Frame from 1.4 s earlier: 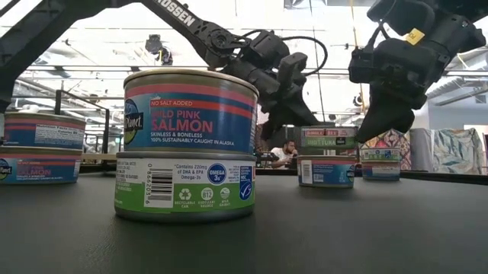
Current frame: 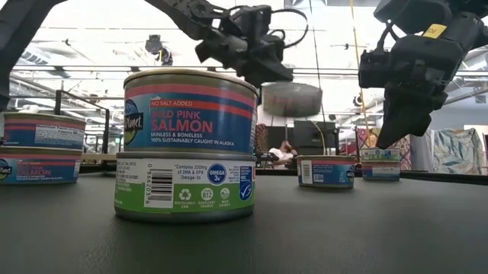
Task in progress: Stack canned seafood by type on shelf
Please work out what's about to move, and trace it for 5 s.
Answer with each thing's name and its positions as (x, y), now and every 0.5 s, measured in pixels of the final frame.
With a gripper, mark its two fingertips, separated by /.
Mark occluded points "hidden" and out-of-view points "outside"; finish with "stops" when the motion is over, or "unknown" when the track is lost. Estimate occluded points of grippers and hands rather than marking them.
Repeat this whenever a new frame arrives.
green tuna can: (292, 100) (292, 125) (291, 151) (291, 177) stops
left gripper: (291, 78)/(267, 82) (243, 80)/(231, 84) (196, 83)/(195, 86) (148, 86)/(159, 88) (146, 89)/(158, 90) (143, 92)/(156, 92) (108, 91)/(119, 78) (85, 110)/(109, 84) (88, 123)/(109, 102) (81, 131)/(107, 116) (72, 135)/(93, 126)
right gripper: (377, 147)/(384, 148) (374, 145)/(381, 146) (371, 142)/(378, 144) (368, 140)/(375, 142) (359, 135)/(366, 138) (351, 131)/(358, 134) stops

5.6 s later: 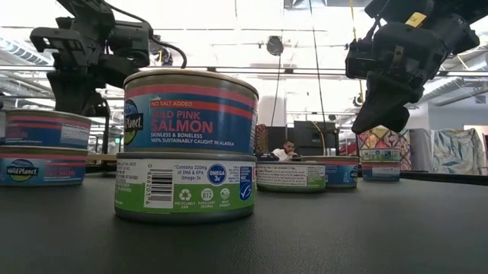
blue and pink salmon can: (47, 129) (75, 126) (108, 117) (145, 122) hidden hidden hidden hidden hidden hidden hidden
blue and pink salmon can: (42, 166) (61, 167) stops
left gripper: (73, 133)/(88, 124) (90, 119)/(105, 112) (111, 111)/(125, 107) (145, 121)/(156, 116) (157, 126)/(169, 122) (162, 131)/(174, 126) (171, 130)/(183, 126) (181, 129)/(191, 126) (185, 133)/(196, 130) (177, 135)/(187, 132) (161, 136)/(172, 133)

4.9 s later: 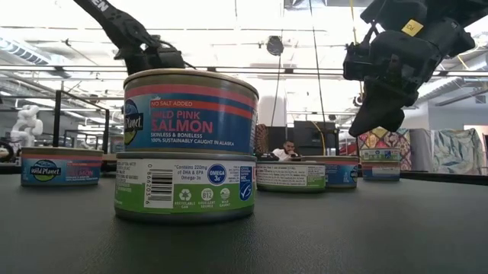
left gripper: (166, 136)/(177, 133) (142, 137)/(153, 134) (136, 138)/(148, 135) (133, 138)/(150, 135) (136, 131)/(154, 130) (135, 102)/(152, 100) (101, 74)/(127, 71) (114, 62)/(143, 51) (143, 57)/(170, 38) (177, 63)/(194, 42) (211, 70)/(219, 46)
right gripper: (348, 134)/(355, 137) (348, 134)/(355, 137) (348, 134)/(355, 137) (348, 134)/(355, 137) (348, 134)/(355, 137) (348, 132)/(355, 135) (348, 131)/(355, 134) (339, 116)/(345, 120) (329, 101)/(335, 106) stops

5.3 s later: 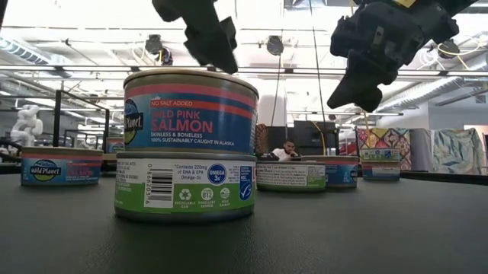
blue and pink salmon can: (191, 113) (190, 113) (190, 113) (192, 113) (190, 112) (195, 106) (200, 98) (204, 103) (207, 106) (215, 76) (220, 81)
left gripper: (231, 74)/(233, 48) (210, 88)/(232, 78) (204, 97)/(232, 85) (208, 102)/(231, 91) (209, 101)/(227, 93) (212, 93)/(229, 83) (215, 84)/(233, 70) (217, 87)/(234, 73) (218, 91)/(232, 76) (215, 64)/(229, 51) (219, 71)/(233, 58)
right gripper: (327, 104)/(333, 108) (327, 104)/(333, 108) (325, 100)/(337, 107) (318, 86)/(354, 103) (319, 85)/(354, 103) (306, 80)/(341, 97) (289, 75)/(324, 90) (281, 58)/(299, 87) (276, 41)/(272, 96) (258, 46)/(263, 123) (242, 23)/(252, 105)

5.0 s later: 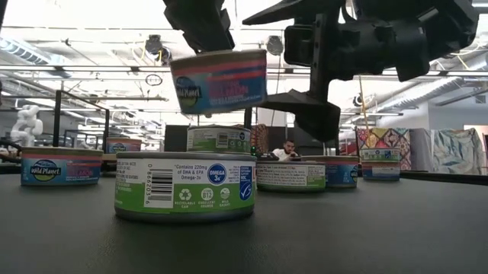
blue and pink salmon can: (220, 81) (233, 68) (230, 70) (213, 56) (146, 50) (112, 79) (125, 105) (149, 125) (153, 132) (154, 138) (153, 143)
left gripper: (219, 71)/(233, 58) (225, 60)/(239, 47) (221, 46)/(236, 38) (197, 0)/(215, 3) (78, 14)/(95, 3) (77, 13)/(91, 1) (79, 17)/(93, 3) (82, 22)/(99, 8) stops
right gripper: (242, 23)/(252, 105) (238, 30)/(247, 91) (235, 38)/(246, 88) (219, 28)/(227, 72) (149, 29)/(161, 63) (110, 62)/(124, 89) (122, 92)/(137, 113) (145, 113)/(163, 129) (148, 122)/(167, 135) (151, 122)/(173, 137) (154, 120)/(179, 138)

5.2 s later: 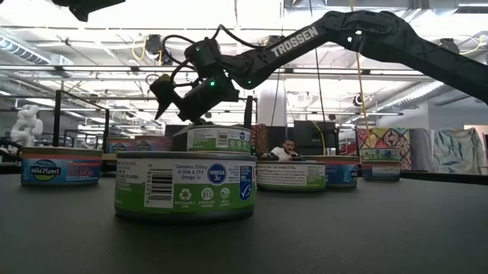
right gripper: (155, 119)/(181, 139) (147, 122)/(164, 134) (139, 125)/(146, 129) (146, 131)/(155, 134) (154, 134)/(162, 137) (162, 135)/(169, 139) (157, 136)/(165, 139) (154, 136)/(162, 140) (157, 137)/(165, 140) (162, 136)/(170, 139) (153, 132)/(162, 135)

